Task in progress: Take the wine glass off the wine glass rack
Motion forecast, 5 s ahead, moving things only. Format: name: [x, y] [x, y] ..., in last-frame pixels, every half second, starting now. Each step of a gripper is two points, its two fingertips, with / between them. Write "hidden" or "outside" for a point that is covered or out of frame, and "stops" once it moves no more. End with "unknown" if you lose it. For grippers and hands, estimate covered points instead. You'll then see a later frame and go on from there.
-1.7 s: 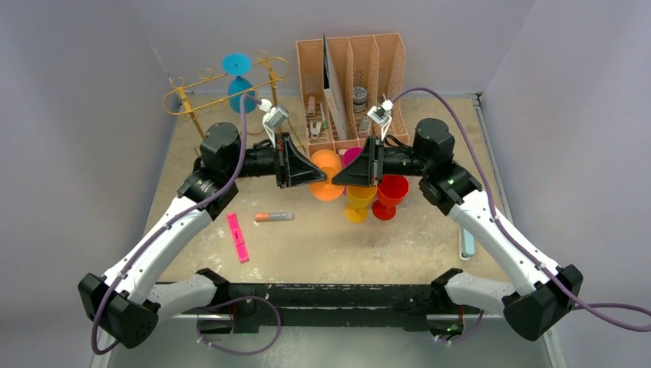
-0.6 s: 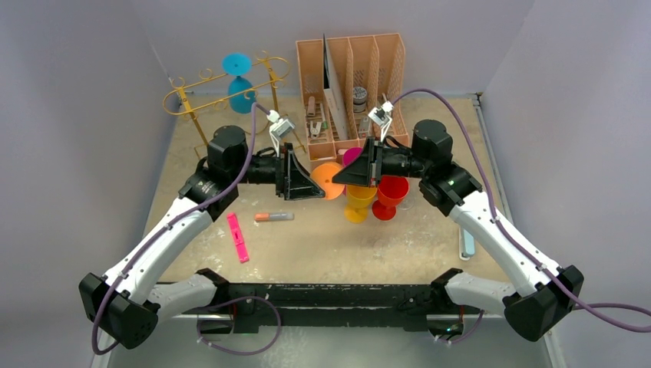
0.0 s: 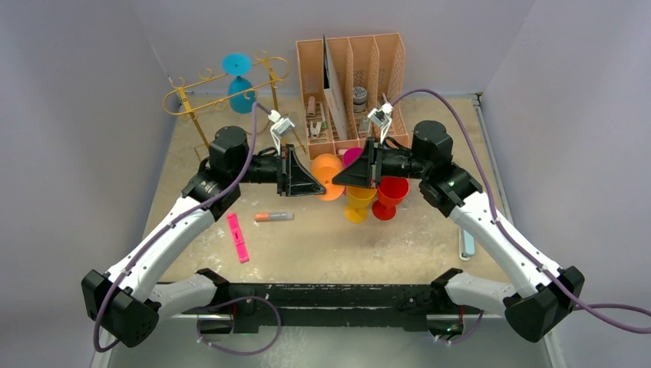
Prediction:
orange wine glass: [327, 176] [320, 174] [315, 177] [316, 184] [320, 190] [324, 194] [324, 196] [323, 198] stops
robot's left gripper: [325, 188]/[326, 189] [320, 192]/[320, 193] [306, 212]/[307, 213] [297, 228]/[297, 230] [300, 231]/[300, 232] [302, 233]/[302, 235] [300, 236]/[299, 238] stops
robot's right gripper: [333, 178]/[333, 178] [332, 179]/[337, 175] [345, 173]/[359, 168] [349, 152]/[357, 155] [343, 156]/[347, 161] [338, 159]/[341, 164] [342, 159]/[348, 163] [331, 169]/[334, 173] [331, 179]/[331, 180] stops

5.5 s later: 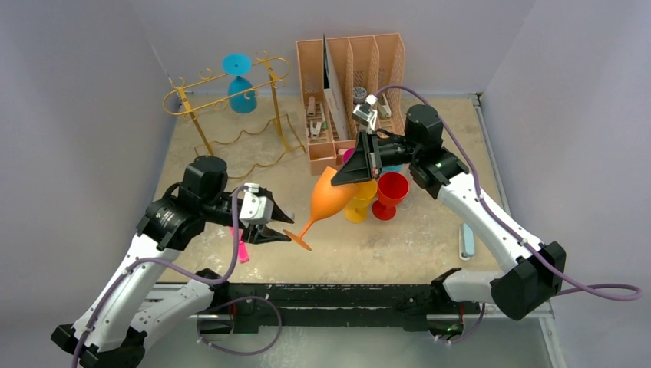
orange wine glass: [327, 200] [331, 207] [338, 212] [332, 199] [325, 183] [326, 179] [329, 174] stops
robot's left gripper: [294, 224]/[292, 237] [288, 202]/[289, 234] [274, 177]/[287, 208] [266, 171]/[285, 199] [259, 172]/[281, 200] [256, 175]/[278, 202] [256, 175]/[278, 203] [262, 177]/[283, 206] [259, 142]/[287, 169] [250, 84]/[280, 95] [221, 63]/[250, 65]
robot's right gripper: [331, 182]/[331, 182] [330, 190]/[330, 190] [335, 207]/[335, 207] [324, 195]/[324, 195] [311, 181]/[311, 181] [311, 179]/[311, 179] [314, 174]/[316, 171] [303, 170]/[314, 161] [319, 174]/[333, 163] [333, 188]/[347, 179] [333, 193]/[347, 183]

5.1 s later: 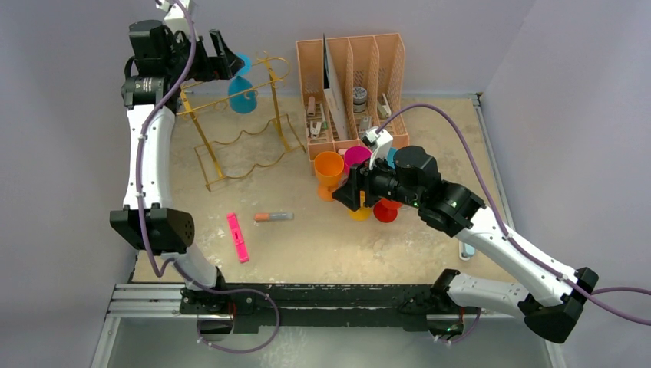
blue wine glass: [240, 87] [240, 87] [240, 87] [240, 87] [236, 76] [227, 70] [232, 60] [232, 58] [229, 56] [222, 40] [240, 65]
robot's left gripper: [215, 62]/[243, 62] [218, 57]/[237, 54] [222, 60]/[237, 57] [227, 64]/[236, 62] [230, 64]/[233, 63] [229, 59]/[229, 59] [228, 48]/[228, 48] [228, 48]/[228, 47] [226, 47]/[226, 47] [221, 41]/[221, 41] [234, 72]/[234, 72]

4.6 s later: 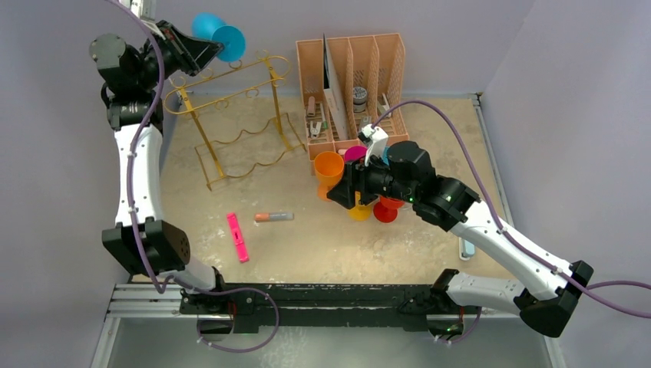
blue wine glass: [218, 36] [248, 75] [273, 122] [286, 166] [296, 183] [300, 189] [300, 191] [298, 186] [296, 183] [298, 175] [299, 171]
robot's left gripper: [220, 42]/[221, 42] [243, 82]/[244, 82] [268, 140]/[268, 141] [277, 177]/[277, 178] [286, 186]/[286, 187] [293, 193]/[293, 193] [293, 193]/[293, 194] [288, 190]/[290, 201] [290, 193]/[291, 197] [291, 198]/[291, 200] [293, 189]/[293, 191]
robot's right gripper: [328, 193]/[343, 185] [322, 192]/[337, 182] [327, 189]/[340, 177] [308, 194]/[317, 182] [302, 195]/[308, 186] [303, 192]/[303, 191] [301, 194]/[301, 194] [301, 190]/[301, 190] [300, 187]/[300, 187] stops

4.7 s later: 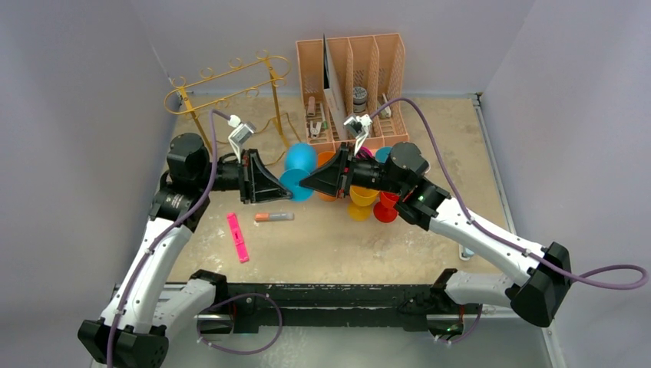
blue wine glass: [299, 170] [298, 172] [297, 175] [296, 178] [300, 183] [303, 188] [305, 192] [300, 189] [303, 190] [306, 190] [309, 192]
robot's left gripper: [292, 192]/[292, 192] [294, 184]/[294, 186] [293, 193]/[293, 193] [285, 209]/[285, 211] [284, 225]/[283, 226] [285, 226]/[284, 227] [283, 230]/[282, 232] stops
robot's right gripper: [299, 182]/[300, 181] [299, 182]/[299, 182] [299, 185]/[300, 185] [320, 188]/[332, 166] [332, 157]/[340, 161] [325, 140]/[322, 146] [324, 148]/[323, 153] [315, 178]/[316, 179] [325, 164]/[332, 166] [313, 161]/[314, 163] [315, 165]/[315, 166]

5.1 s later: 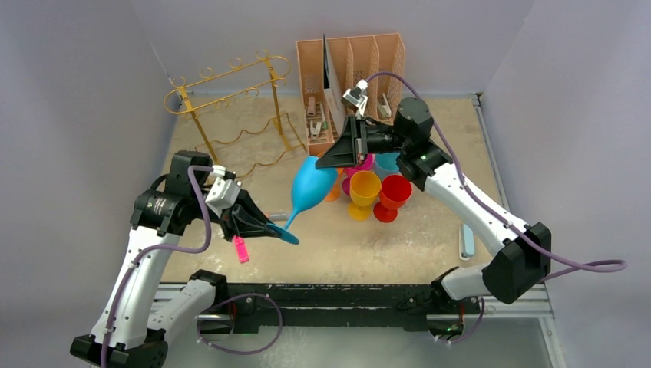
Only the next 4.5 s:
blue wine glass: [309, 192] [312, 193] [322, 205] [334, 218] [331, 209] stops
robot's left gripper: [282, 230]/[281, 232] [284, 220]/[279, 238] [280, 204]/[278, 238] [256, 175]/[275, 206] [243, 167]/[269, 188] [230, 162]/[260, 179] [231, 164]/[261, 181] [231, 163]/[262, 178] [225, 158]/[259, 165] [203, 128]/[239, 126]
robot's right gripper: [315, 165]/[315, 165] [317, 168]/[317, 168] [323, 184]/[323, 184] [327, 211]/[327, 211] [321, 208]/[321, 208] [320, 206]/[320, 206] [320, 213]/[326, 204] [322, 206]/[333, 193] [352, 170]/[381, 154] [402, 155]/[435, 151]

